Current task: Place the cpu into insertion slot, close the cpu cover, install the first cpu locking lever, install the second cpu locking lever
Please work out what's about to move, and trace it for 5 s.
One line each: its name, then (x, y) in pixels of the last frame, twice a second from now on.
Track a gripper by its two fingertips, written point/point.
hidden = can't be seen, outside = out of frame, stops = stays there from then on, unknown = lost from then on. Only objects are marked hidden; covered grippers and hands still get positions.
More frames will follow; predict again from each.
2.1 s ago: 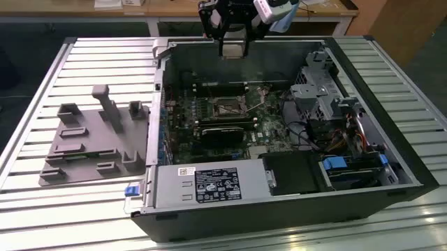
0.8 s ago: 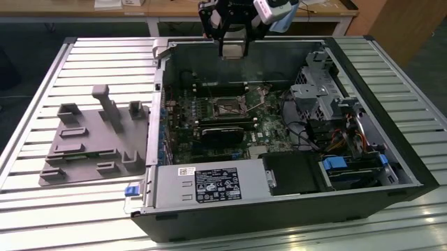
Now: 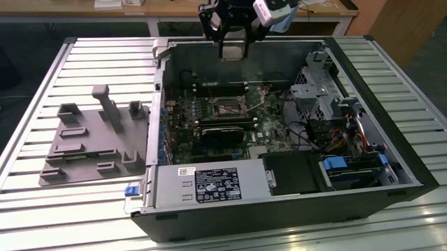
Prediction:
silver CPU chip: (233, 52) (233, 54) (233, 55) (233, 56) (233, 57) (233, 58) (233, 59) (233, 61) (233, 63) (234, 65) (234, 67)
gripper: (242, 61)/(222, 61) (242, 62)/(222, 62) (242, 63)/(222, 63) (242, 64)/(222, 64) (242, 65)/(222, 65) (242, 65)/(222, 65) (242, 66)/(222, 66) (242, 68)/(223, 68) (243, 70)/(223, 70) (243, 72)/(224, 72) (243, 74)/(224, 74)

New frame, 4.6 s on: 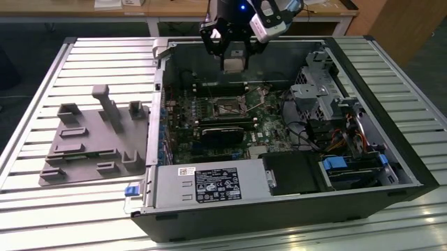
silver CPU chip: (234, 66) (234, 67) (234, 69) (234, 71) (234, 73) (234, 75) (234, 77) (234, 79) (234, 81) (233, 83) (233, 85)
gripper: (243, 72)/(224, 72) (243, 74)/(224, 74) (244, 76)/(225, 75) (244, 79)/(225, 76) (244, 81)/(225, 77) (244, 83)/(226, 79) (244, 85)/(226, 80) (244, 88)/(227, 81) (243, 90)/(227, 83) (243, 92)/(228, 84) (242, 93)/(228, 85)

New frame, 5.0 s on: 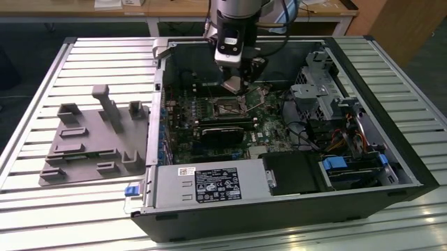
gripper: (242, 93)/(228, 85) (242, 95)/(229, 86) (241, 97)/(229, 87) (240, 98)/(230, 88) (240, 100)/(230, 89) (239, 101)/(231, 90) (238, 103)/(232, 91) stops

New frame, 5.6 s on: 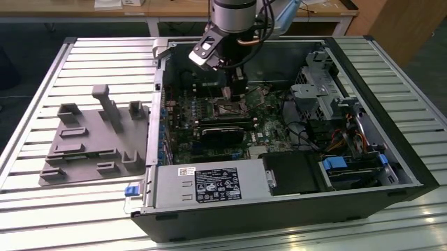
silver CPU chip: (233, 92) (232, 93) (232, 95) (232, 97) (232, 98) (232, 99) (232, 100) stops
gripper: (235, 103)/(231, 91) (234, 104)/(231, 92) (234, 105)/(230, 93) (233, 107)/(230, 95) (233, 108)/(230, 96) (233, 110)/(230, 98) (232, 110)/(229, 98) (232, 111)/(229, 99) stops

